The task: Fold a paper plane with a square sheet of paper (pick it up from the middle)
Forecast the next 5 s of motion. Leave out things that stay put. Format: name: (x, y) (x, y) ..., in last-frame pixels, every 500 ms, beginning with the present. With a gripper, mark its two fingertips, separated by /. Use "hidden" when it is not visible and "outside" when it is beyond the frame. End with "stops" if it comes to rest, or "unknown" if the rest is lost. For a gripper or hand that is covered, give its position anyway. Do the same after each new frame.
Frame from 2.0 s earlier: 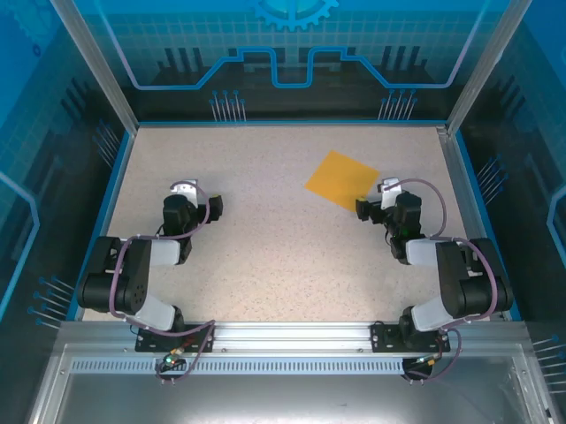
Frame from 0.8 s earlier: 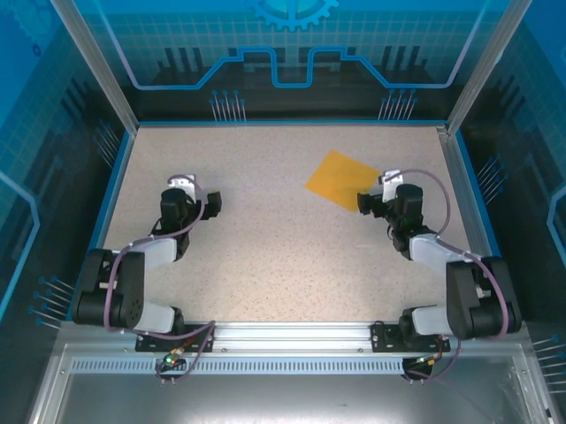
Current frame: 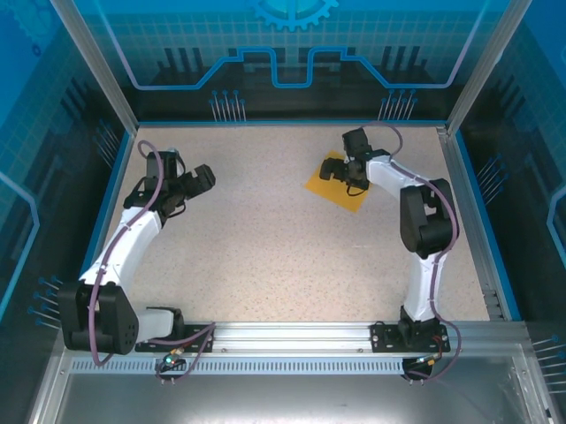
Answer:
orange square paper sheet: (343, 180) (346, 186) (330, 233) (331, 235) (337, 239) (346, 245) stops
robot's left gripper: (179, 189)/(207, 175) (185, 193)/(211, 178) (189, 195)/(215, 179) (189, 195)/(215, 179) (190, 196)/(215, 181) stops
robot's right gripper: (326, 175)/(353, 182) (331, 183)/(355, 195) (313, 232)/(341, 243) (311, 203)/(338, 208) (309, 204)/(335, 211) (342, 220)/(371, 228) (327, 241)/(357, 234) (330, 246)/(359, 239) (330, 246)/(357, 241) (332, 245)/(356, 242) (335, 244)/(353, 242)

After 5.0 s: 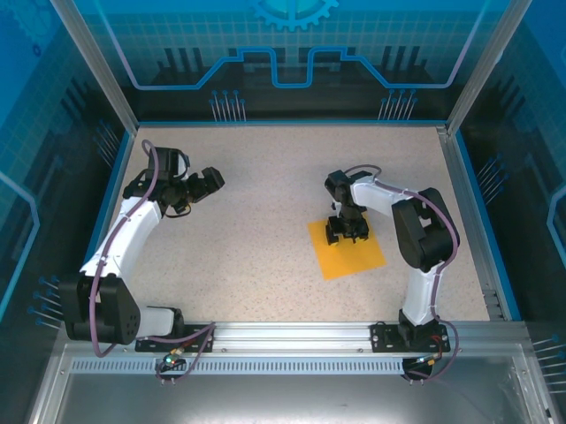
orange square paper sheet: (346, 245) (346, 245) (346, 245) (346, 245) (345, 245) (322, 241) (298, 228) (304, 230) (308, 232) stops
robot's left gripper: (194, 198)/(219, 183) (194, 199)/(219, 183) (195, 199)/(219, 183) (195, 198)/(220, 182) (195, 198)/(220, 182) (202, 202)/(226, 186) (225, 213)/(247, 197) (240, 215)/(261, 201) (242, 216)/(264, 202) (251, 219)/(271, 206) (269, 221)/(286, 212)
robot's right gripper: (335, 244)/(353, 242) (332, 238)/(361, 235) (330, 244)/(359, 242) (332, 244)/(355, 243) (334, 244)/(353, 244) (315, 241)/(324, 242) (292, 221)/(297, 224) (305, 228)/(319, 233) (313, 227)/(331, 230) stops

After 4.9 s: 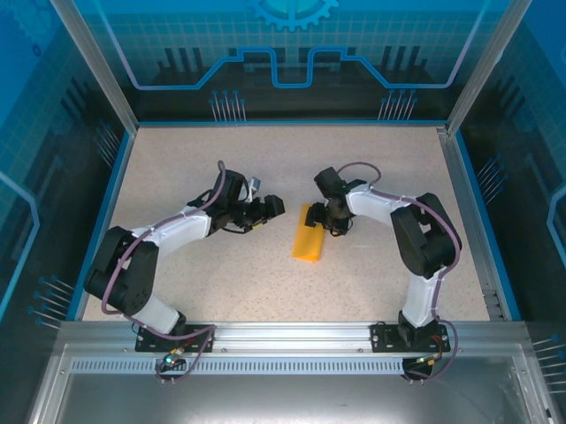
robot's left gripper: (266, 220)/(284, 211) (273, 223)/(288, 214) (274, 223)/(288, 216) (275, 224)/(287, 217) (277, 226)/(288, 220) (286, 228)/(293, 224) (294, 230)/(298, 228) (299, 234)/(301, 233) stops

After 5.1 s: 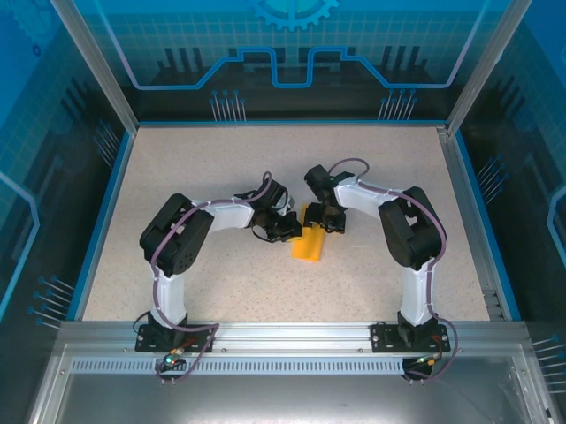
robot's right gripper: (313, 230)/(333, 234) (312, 230)/(333, 234) (316, 220)/(337, 227) (309, 226)/(312, 227) (316, 237)/(319, 238) (324, 237)/(327, 238) (312, 217)/(314, 218) (316, 222)/(317, 222) (326, 213)/(327, 213) (314, 227)/(315, 227) (328, 229)/(329, 229)

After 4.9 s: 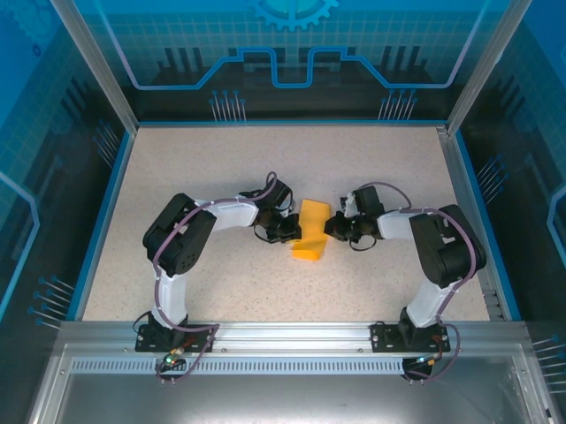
robot's right gripper: (324, 231)/(325, 232) (312, 217)/(313, 217) (325, 211)/(325, 211) (335, 200)/(336, 200) (320, 226)/(320, 227) (313, 238)/(314, 239) (315, 249)/(316, 249) (318, 254)/(319, 254) (314, 256)/(315, 256) (324, 259)/(325, 259) (317, 252)/(318, 252)

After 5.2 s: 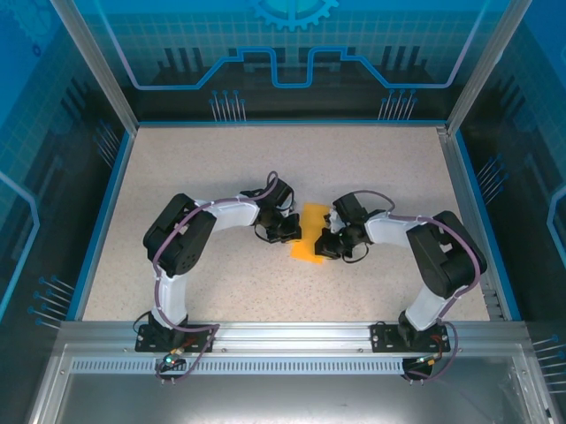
orange square paper sheet: (311, 232) (305, 231) (300, 230) stops
robot's left gripper: (298, 240)/(298, 240) (282, 230)/(285, 229) (288, 237)/(289, 236) (303, 240)/(303, 240) (303, 248)/(304, 247) stops
robot's right gripper: (315, 255)/(316, 255) (293, 248)/(294, 249) (309, 231)/(309, 231) (305, 231)/(305, 231) (305, 233)/(305, 233) (305, 232)/(305, 232) (309, 234)/(309, 234) (315, 221)/(316, 221) (331, 203)/(331, 203) (308, 217)/(308, 217) (308, 223)/(308, 223)

